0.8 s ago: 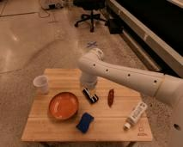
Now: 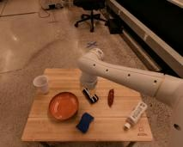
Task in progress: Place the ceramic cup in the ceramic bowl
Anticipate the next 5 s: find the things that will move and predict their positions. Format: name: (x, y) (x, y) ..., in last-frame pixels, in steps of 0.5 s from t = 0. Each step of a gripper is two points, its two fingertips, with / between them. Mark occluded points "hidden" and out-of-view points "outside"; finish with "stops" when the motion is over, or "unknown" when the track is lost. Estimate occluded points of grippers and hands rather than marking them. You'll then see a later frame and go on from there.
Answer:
white cup: (42, 84) (42, 84) (42, 84) (42, 84) (42, 84) (42, 84) (42, 84) (42, 84) (42, 84) (40, 86) (46, 86)
robot's right gripper: (91, 99)/(79, 91) (91, 99)/(79, 91) (91, 99)/(79, 91) (91, 99)/(79, 91) (83, 96)/(71, 89) (72, 91)/(60, 86) (60, 86)/(47, 82) (53, 84)/(41, 81) (52, 87)/(41, 85) (46, 89)/(44, 89) (48, 87)/(47, 87)

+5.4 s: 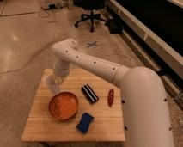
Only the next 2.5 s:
white cup: (52, 84) (55, 91) (58, 97) (60, 101) (63, 102) (63, 102)
robot's right gripper: (58, 86)/(57, 86) (66, 91)/(65, 90) (70, 102)/(63, 100) (73, 104)/(54, 99) (75, 103)/(55, 99) (80, 96)/(60, 91)

